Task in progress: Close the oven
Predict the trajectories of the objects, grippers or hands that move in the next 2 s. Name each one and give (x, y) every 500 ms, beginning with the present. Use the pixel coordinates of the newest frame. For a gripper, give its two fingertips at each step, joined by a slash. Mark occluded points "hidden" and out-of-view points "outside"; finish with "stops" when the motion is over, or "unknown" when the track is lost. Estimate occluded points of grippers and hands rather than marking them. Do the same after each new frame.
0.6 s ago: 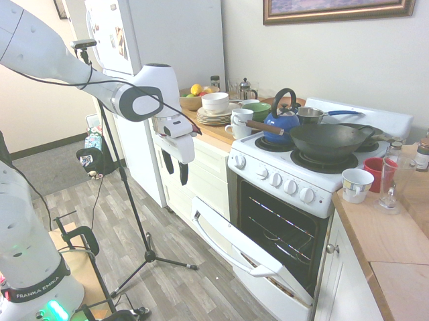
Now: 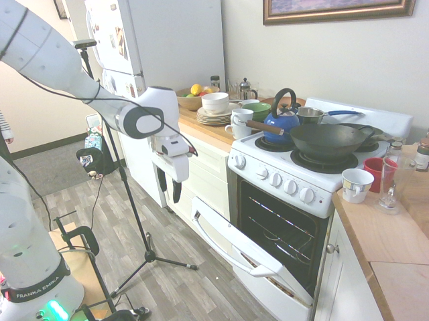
white oven door: (252, 254) (252, 254) (252, 254) (254, 253) (259, 248)
gripper: (177, 205)/(166, 194) (193, 228)/(182, 215) (212, 233)/(201, 221) (215, 236)/(204, 225) (222, 210)/(210, 200)

